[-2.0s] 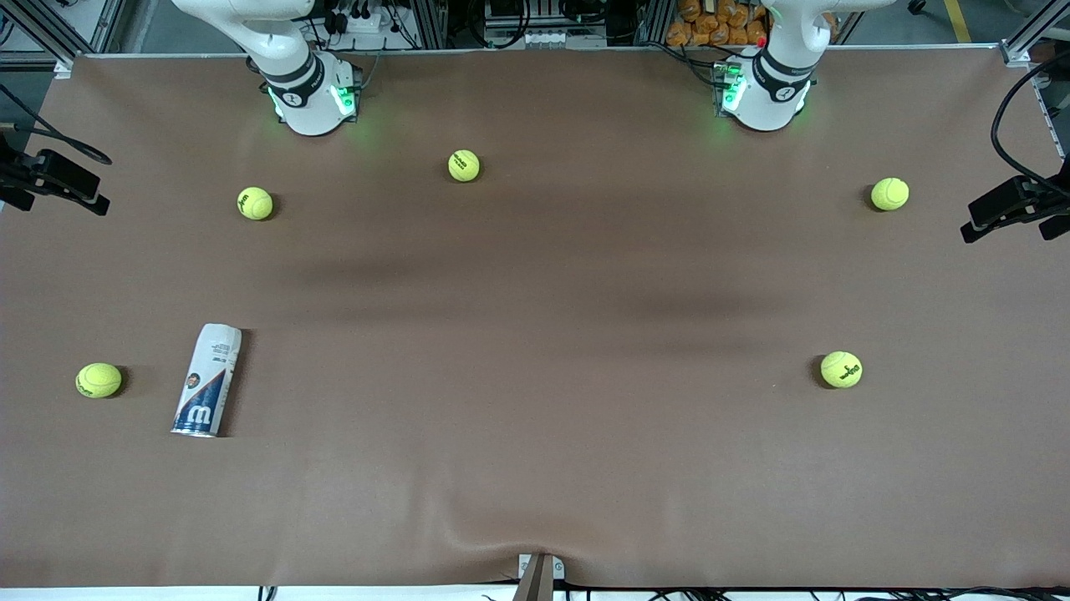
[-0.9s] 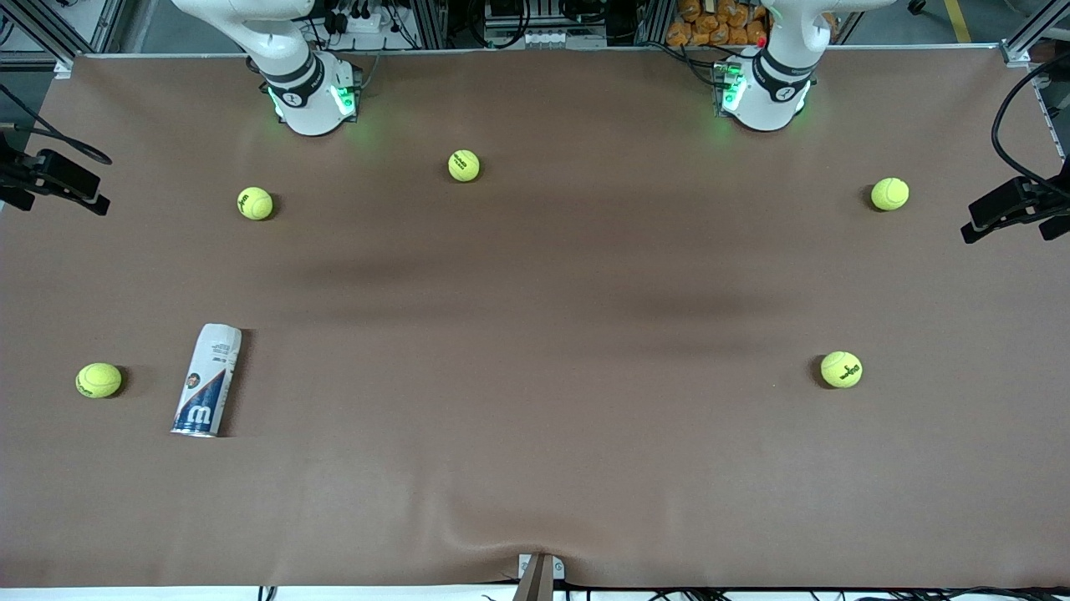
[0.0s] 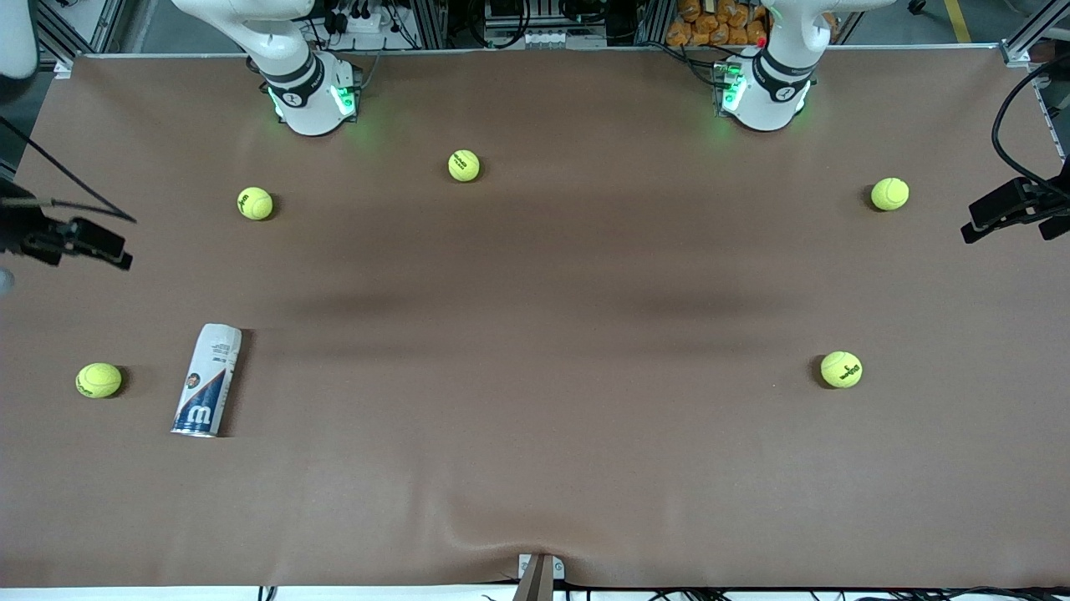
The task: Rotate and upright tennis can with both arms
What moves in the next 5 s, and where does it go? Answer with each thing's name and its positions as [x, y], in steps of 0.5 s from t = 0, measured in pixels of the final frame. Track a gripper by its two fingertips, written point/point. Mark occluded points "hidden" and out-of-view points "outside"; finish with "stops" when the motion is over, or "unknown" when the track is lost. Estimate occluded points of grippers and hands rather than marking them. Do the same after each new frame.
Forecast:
white and blue tennis can: [207, 381] [207, 381] [207, 381] [207, 381] [207, 381] [207, 381] [205, 382] [203, 388] [232, 400] [351, 391] [461, 361]
robot's right gripper: [62, 263]/[127, 266] [107, 309]/[166, 313] [137, 366]/[189, 371] [165, 376]/[211, 378] [182, 376]/[225, 377] [192, 373]/[234, 374] [196, 374]/[229, 375] [195, 380]/[224, 381] [209, 399]/[243, 394] [338, 393]/[369, 374] [438, 367]/[463, 339]

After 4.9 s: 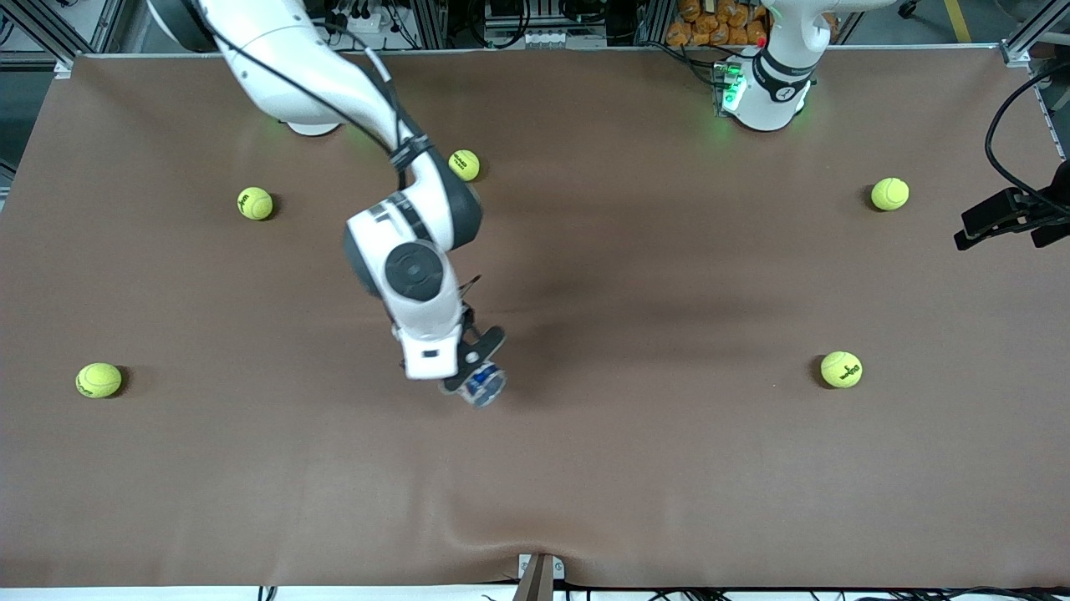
white and blue tennis can: [455, 362] [500, 350] [521, 341] [525, 346] [525, 349] [523, 329] [522, 311] [522, 310] [523, 324] stops
robot's left gripper: [960, 244]/[1031, 241] [956, 245]/[1027, 242] [957, 249]/[1027, 245] [955, 249]/[1025, 245] [940, 252]/[1008, 249] [855, 279]/[900, 282] [794, 313]/[820, 311] [730, 316]/[753, 313] [671, 317]/[688, 317] [622, 313]/[634, 318] [576, 324]/[590, 325]
robot's right gripper: [430, 367]/[455, 341] [488, 370]/[500, 338] [513, 363]/[513, 330] [516, 369]/[514, 331] [512, 354]/[516, 315] [440, 350]/[463, 308] [230, 350]/[287, 314] [106, 322]/[173, 296] [54, 277]/[123, 261] [47, 228]/[117, 223] [34, 200]/[102, 207]

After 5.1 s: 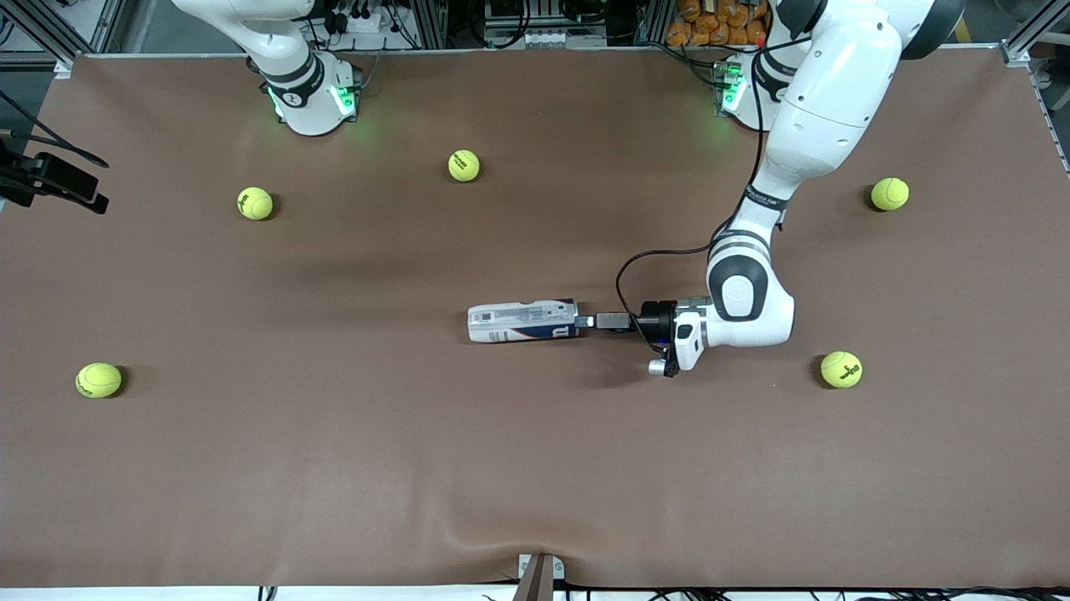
white and blue tennis can: [523, 321] [523, 327] [523, 325] [524, 330] [526, 329] [538, 330] [545, 325] [542, 320] [547, 314] [552, 306] [549, 302]
robot's left gripper: [576, 323]/[590, 325] [575, 324]/[589, 325] [559, 329]/[572, 330] [557, 335]/[559, 335] [550, 334]/[551, 334] [549, 333]/[551, 333] [548, 329]/[550, 328] [535, 315]/[538, 315] [552, 308]/[555, 307] [544, 303]/[547, 302] [533, 297]/[535, 296]
robot's right gripper: [34, 200]/[103, 207] [31, 191]/[101, 196] [20, 179]/[90, 185] [32, 176]/[101, 181] [28, 178]/[97, 182] [28, 188]/[97, 192] stops

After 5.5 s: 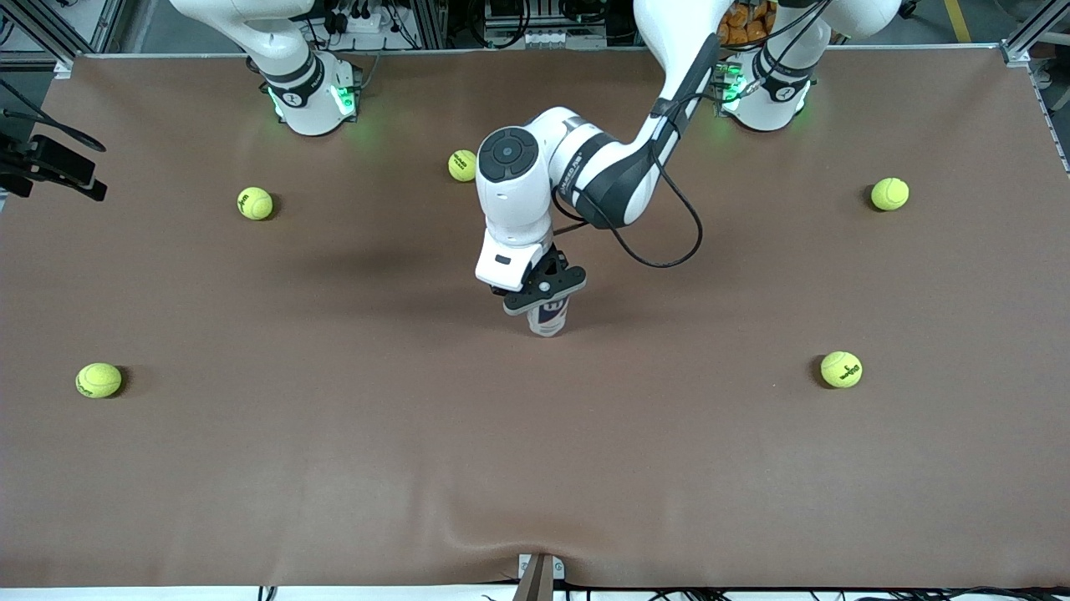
robot's left gripper: [529, 297]/[534, 295] [515, 305]/[551, 290] [518, 304]/[566, 283] [561, 303]/[616, 282] [645, 320]/[706, 303] [787, 350]/[855, 342] [861, 356]/[928, 354] [916, 325]/[988, 323] [958, 261]/[1036, 254] [956, 292]/[1025, 283] [963, 286]/[1034, 279]

